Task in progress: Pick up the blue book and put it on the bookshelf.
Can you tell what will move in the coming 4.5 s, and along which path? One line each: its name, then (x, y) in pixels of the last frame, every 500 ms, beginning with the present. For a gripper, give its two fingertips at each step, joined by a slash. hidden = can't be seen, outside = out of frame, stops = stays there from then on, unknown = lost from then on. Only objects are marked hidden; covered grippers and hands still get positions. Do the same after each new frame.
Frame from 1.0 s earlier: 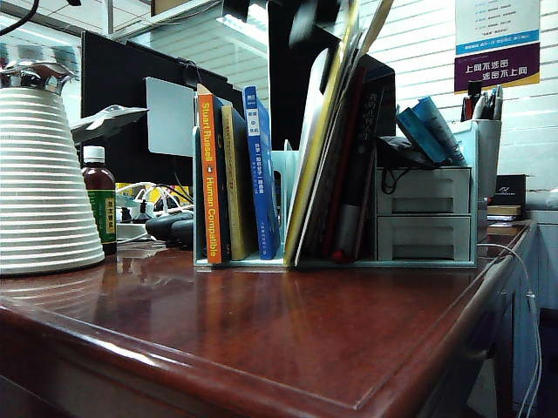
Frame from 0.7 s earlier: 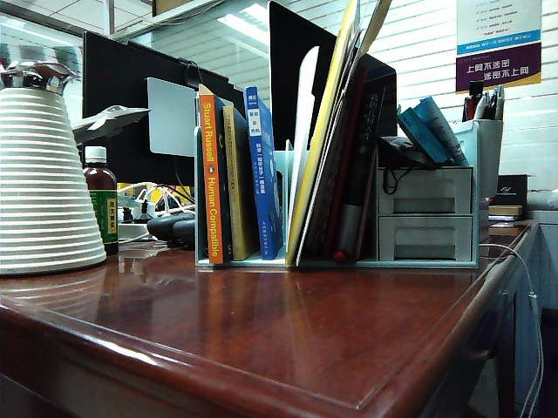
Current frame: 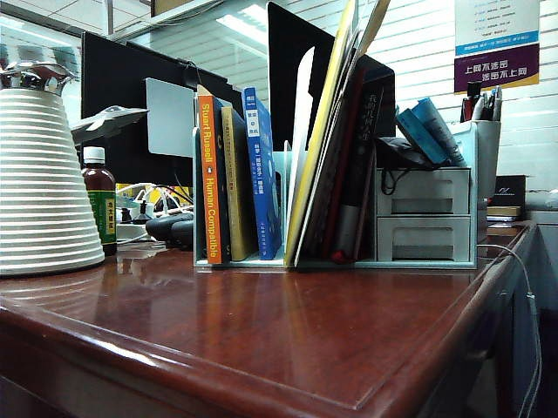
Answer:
robot's right gripper: outside (467, 38)/(471, 38) (479, 149)/(483, 149) (481, 123)/(485, 123) outside outside outside stops

